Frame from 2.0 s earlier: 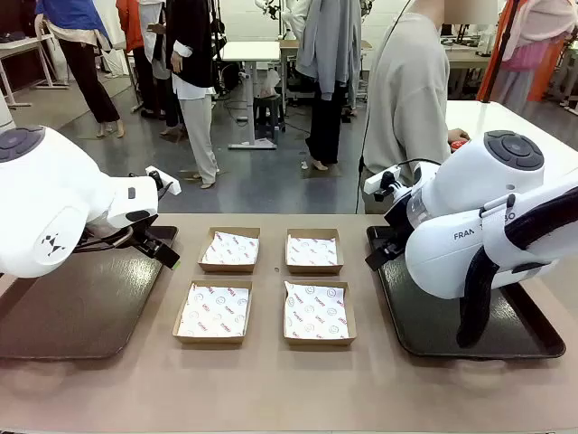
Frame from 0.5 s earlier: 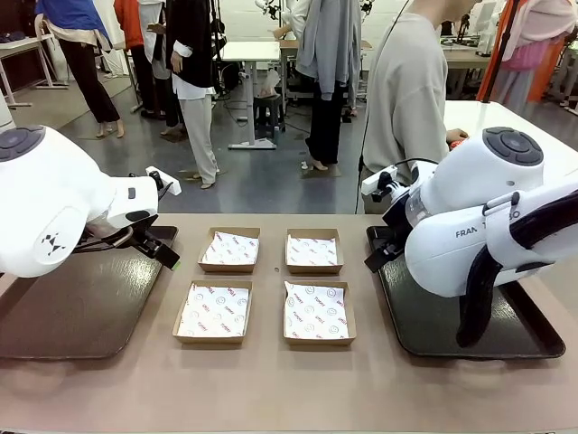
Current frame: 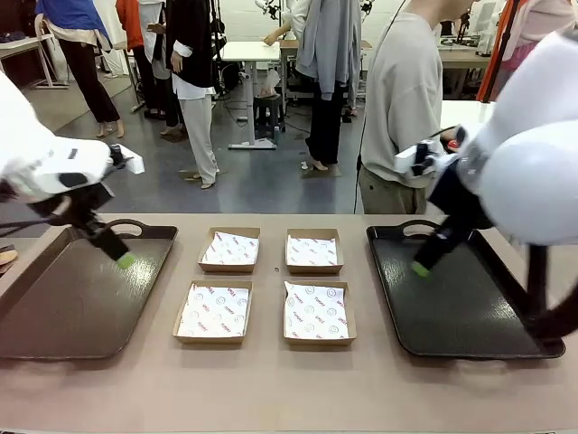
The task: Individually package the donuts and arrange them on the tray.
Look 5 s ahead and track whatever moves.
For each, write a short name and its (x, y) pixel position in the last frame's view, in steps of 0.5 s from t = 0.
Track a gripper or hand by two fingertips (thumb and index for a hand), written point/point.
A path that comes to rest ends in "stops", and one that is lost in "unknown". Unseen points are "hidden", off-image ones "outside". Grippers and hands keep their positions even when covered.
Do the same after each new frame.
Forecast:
chocolate sprinkled donut: hidden (459, 147) (433, 149) (380, 147) (326, 138) (292, 142) (280, 156) (266, 160) (253, 165) (245, 169) (245, 169)
yellow frosted donut: hidden (497, 152) (463, 162) (398, 159) (330, 150) (278, 153) (260, 167) (251, 175) (242, 182) (238, 187) (240, 188)
red frosted donut: (461, 145) (461, 137) (449, 142) (409, 144) (360, 139) (328, 147) (319, 162) (308, 165) (297, 167) (290, 169) (291, 170)
purple and white sprinkled donut: hidden (496, 140) (478, 154) (429, 156) (368, 152) (317, 160) (301, 176) (296, 181) (292, 185) stops
small black serving tray: hidden (480, 150) (456, 157) (407, 157) (348, 152) (303, 157) (289, 174) (280, 178) (270, 183) stops
hand on the left: outside (457, 157)/(459, 165) (431, 157)/(434, 165) (366, 148)/(363, 159) (303, 138)/(294, 146) (264, 139)/(253, 145) (247, 154)/(238, 157) (232, 161)/(222, 166) (217, 169)/(206, 175) (208, 174)/(197, 182) (208, 175)/(198, 183)
hand on the right: (452, 138)/(461, 137) (466, 131)/(478, 132) (468, 137)/(480, 136) (439, 148)/(448, 149) (391, 148)/(400, 151) (353, 160)/(359, 165) (345, 177)/(349, 184) (338, 180)/(344, 186) (331, 183)/(340, 188) stops
robot's left gripper: (130, 263)/(105, 240) (86, 271)/(65, 245) (97, 265)/(76, 248) (67, 203)/(78, 231) (12, 170)/(46, 222) (20, 186)/(37, 234) (25, 198)/(33, 243) stops
robot's right gripper: (447, 243)/(417, 269) (506, 260)/(475, 291) (495, 264)/(462, 282) (523, 269)/(510, 237) (562, 230)/outside (557, 261)/(570, 202) (560, 285)/(563, 228) stops

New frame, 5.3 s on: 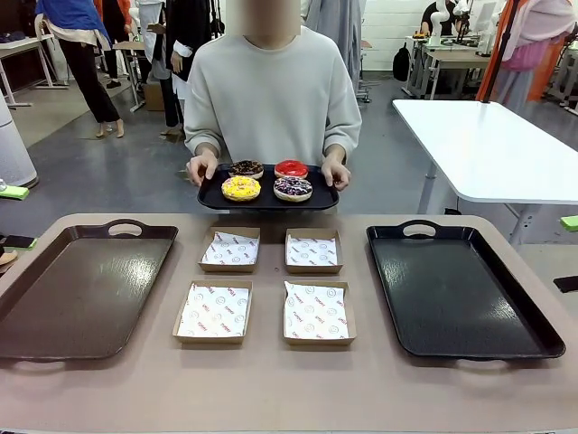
chocolate sprinkled donut: (246, 170) (250, 166) (255, 163) (260, 160) (262, 158) stops
yellow frosted donut: (241, 188) (246, 184) (251, 180) (255, 177) (257, 175) (260, 174) stops
red frosted donut: (291, 170) (295, 166) (299, 163) (303, 160) (305, 158) (307, 157) stops
purple and white sprinkled donut: (293, 189) (297, 185) (302, 181) (306, 177) (308, 176) (310, 174) stops
small black serving tray: (268, 186) (273, 182) (278, 179) (282, 175) (284, 174) (286, 173) stops
hand on the left: (209, 176)/(199, 184) (214, 172)/(204, 181) (220, 169)/(209, 177) (224, 165)/(214, 173) (227, 165)/(216, 172) (230, 164)/(219, 171) stops
hand on the right: (329, 184)/(339, 188) (333, 180)/(343, 185) (338, 176)/(347, 181) (342, 172)/(351, 178) (343, 172)/(352, 176) stops
robot's left gripper: (26, 198)/(33, 244) (26, 198)/(33, 244) (26, 198)/(33, 244) (52, 191)/(46, 229) (120, 199)/(85, 217) (177, 252)/(133, 254) (197, 277)/(154, 277) (200, 298)/(157, 296) (203, 302)/(160, 301) (202, 302)/(160, 301) (187, 310)/(175, 309)

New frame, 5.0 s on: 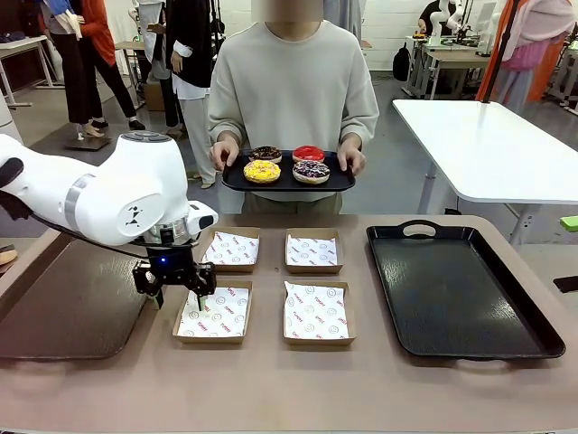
paper-lined cardboard box: (213, 312) (213, 311) (211, 311) (206, 291) (204, 240) (211, 203) (215, 194) stops
chocolate sprinkled donut: (265, 156) (265, 155) (265, 154) (266, 154) (266, 154) (267, 155) (269, 157) (265, 151) (249, 157) (234, 179) (224, 199)
hand on the left: (229, 164)/(220, 169) (229, 163)/(220, 169) (228, 162)/(220, 167) (228, 161)/(220, 166) (230, 160)/(221, 165) (239, 154)/(227, 162) (263, 150)/(252, 158) (279, 146)/(267, 153) (269, 152)/(252, 159) (260, 170)/(242, 176) (252, 181)/(236, 187)
robot's left gripper: (187, 310)/(175, 309) (188, 308)/(185, 308) (186, 308)/(185, 308) (178, 297)/(177, 297) (172, 219)/(172, 219) (186, 188)/(185, 188) stops

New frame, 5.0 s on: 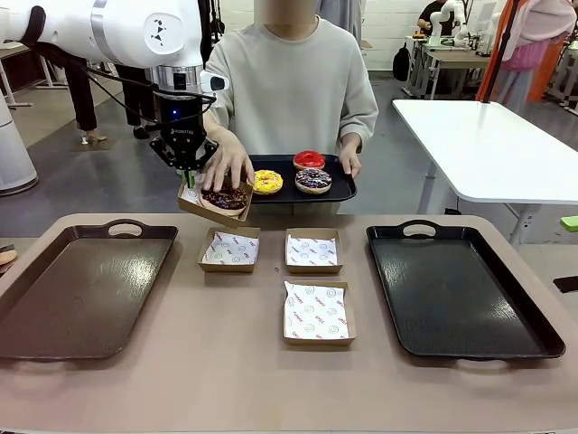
paper-lined cardboard box: (215, 198) (196, 193) (176, 188) (149, 196) (111, 223) (102, 235) (100, 237) (95, 250) (88, 295) (87, 299) (89, 305)
chocolate sprinkled donut: (224, 199) (206, 194) (187, 190) (161, 198) (123, 224) (115, 236) (114, 238) (108, 251) (101, 295) (101, 299) (103, 305)
yellow frosted donut: (265, 182) (260, 180) (256, 178) (254, 176) (258, 172) (263, 172) stops
hand on the left: (252, 181)/(236, 187) (239, 176)/(226, 182) (227, 171)/(217, 177) (221, 167)/(213, 173) (226, 164)/(218, 171) (230, 163)/(222, 169) stops
robot's left gripper: (189, 185)/(189, 185) (189, 185)/(189, 185) (170, 174)/(170, 174) (117, 187)/(116, 187) (83, 214)/(82, 214) (75, 228)/(75, 228) (76, 227)/(75, 227) (70, 238)/(69, 238) (61, 283)/(60, 283) (59, 289)/(58, 290) (63, 297)/(62, 297)
robot's right gripper: (560, 285)/(563, 228) (560, 285)/(563, 228) (517, 246)/(494, 192) (425, 218)/(384, 181) (378, 250)/(334, 227) (378, 256)/(333, 234) (378, 256)/(333, 233) (373, 272)/(324, 264) (372, 314)/(325, 305) (368, 324)/(322, 316) (370, 317)/(324, 312)

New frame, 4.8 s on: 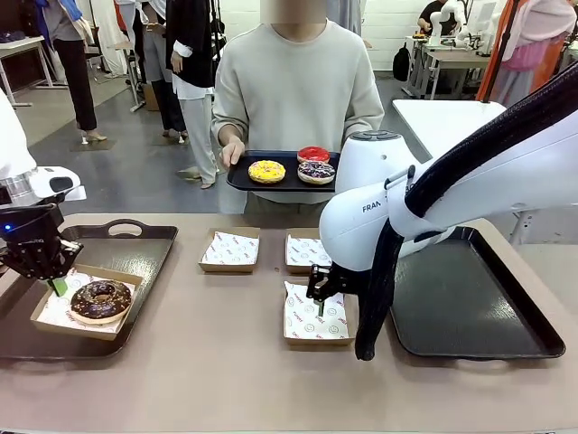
paper-lined cardboard box: (87, 302) (93, 308) (91, 308) (88, 309) (87, 314) stops
paper-lined cardboard box: (319, 313) (319, 313) (319, 313) (319, 313) (318, 312) (314, 311) (314, 299) (323, 249) (330, 209) (316, 196) (312, 196)
chocolate sprinkled donut: (100, 302) (107, 308) (105, 308) (100, 310) (99, 314) stops
hand on the left: (234, 162)/(226, 167) (234, 162)/(226, 167) (234, 162)/(226, 167) (234, 162)/(226, 167) (233, 162)/(225, 167) (233, 162)/(225, 167) (232, 162)/(224, 167) (232, 162)/(224, 167) (232, 159)/(223, 168) (243, 155)/(230, 170) (273, 158)/(259, 167)
robot's left gripper: (60, 293)/(59, 293) (67, 299)/(66, 299) (66, 298)/(65, 298) (62, 299)/(61, 299) (82, 295)/(36, 295) (82, 295)/(35, 295) (87, 291)/(40, 295) (67, 229)/(34, 257) (2, 202)/outside outside outside
robot's right gripper: (369, 319)/(323, 313) (372, 316)/(326, 311) (372, 317)/(326, 312) (356, 322)/(339, 320) (353, 323)/(341, 322) (348, 323)/(348, 323) (346, 314)/(345, 314) (364, 254)/(364, 253) (368, 210)/(367, 210) (347, 191)/(346, 191) (345, 192)/(344, 192)

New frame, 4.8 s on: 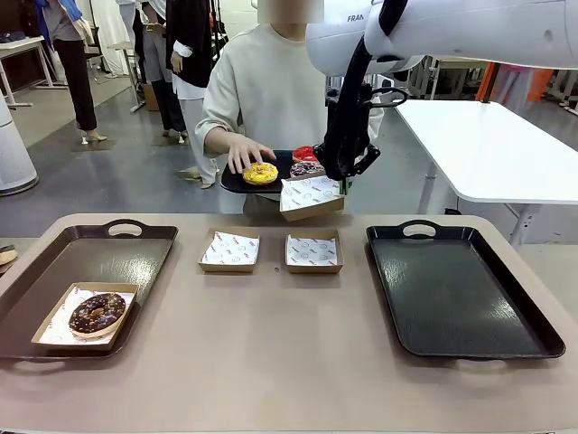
paper-lined cardboard box: (312, 196) (312, 196) (312, 196) (312, 197) (312, 198) (312, 198) (312, 198) (347, 185) (406, 235) (438, 257) (440, 269)
yellow frosted donut: (260, 174) (261, 165) (285, 160) (313, 191) (311, 193) (311, 193) (311, 193) (341, 184) (399, 237) (430, 259) (432, 273)
red frosted donut: (307, 156) (309, 156) (311, 157) (316, 159) (311, 159) (303, 163) (296, 164) (294, 162) (305, 159) (312, 156) (314, 156)
purple and white sprinkled donut: (308, 174) (310, 175) (310, 175) hidden (314, 177) (305, 180) (299, 181) (296, 178) (307, 175) (314, 171) (317, 172)
small black serving tray: (285, 172) (286, 173) (287, 174) (292, 177) (292, 176) (283, 180) (275, 181) (272, 178) (284, 175) (291, 170) (294, 170)
hand on the left: (275, 157)/(260, 164) (270, 160)/(256, 172) (298, 149)/(281, 165) (324, 188)/(310, 200) (284, 148)/(262, 163) (225, 170)/(217, 180) (216, 174)/(208, 180) (214, 170)/(206, 176) (226, 166)/(218, 172) (233, 162)/(225, 167) (236, 162)/(228, 167)
hand on the right: outside outside outside outside outside outside outside (333, 166)/(342, 169) (346, 169)/(353, 174) (350, 166)/(358, 173) (354, 167)/(361, 174)
robot's left gripper: outside outside outside outside outside outside outside (22, 176)/(5, 213) (111, 189)/(80, 212) (165, 215)/(128, 225) (191, 234)/(155, 236)
robot's right gripper: (344, 192)/(344, 192) (343, 192)/(342, 192) (343, 192)/(342, 192) (343, 192)/(343, 192) (343, 192)/(343, 192) (343, 192)/(343, 192) (343, 192)/(343, 192) (383, 186)/(382, 186) (443, 234)/(442, 234) (477, 257)/(477, 257) (479, 270)/(479, 270)

